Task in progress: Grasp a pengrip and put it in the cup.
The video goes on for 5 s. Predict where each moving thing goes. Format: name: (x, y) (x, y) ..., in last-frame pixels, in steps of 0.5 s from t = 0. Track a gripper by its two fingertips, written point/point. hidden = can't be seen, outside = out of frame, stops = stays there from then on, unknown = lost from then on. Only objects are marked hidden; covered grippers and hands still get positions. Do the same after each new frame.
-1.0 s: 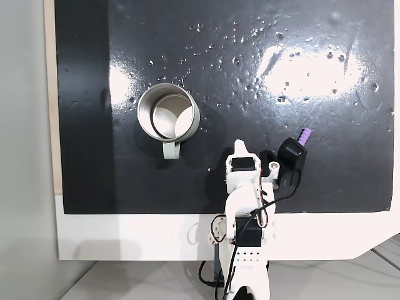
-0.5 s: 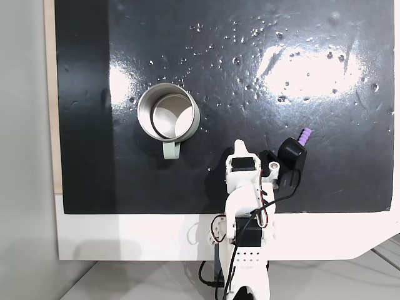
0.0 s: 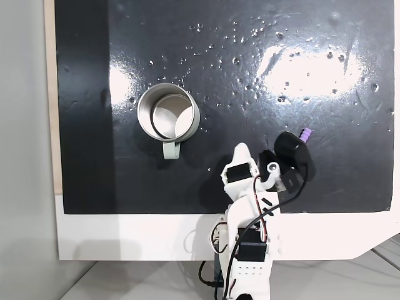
gripper: (251, 146)/(251, 146) (290, 162)/(290, 162) (318, 157)/(317, 156) (317, 153)/(302, 138) (319, 148)/(302, 134) (316, 143)/(300, 131) (311, 143)/(310, 142) (311, 134)/(310, 133) (293, 108)/(292, 107) (219, 110)/(218, 109) (187, 102)/(186, 101)

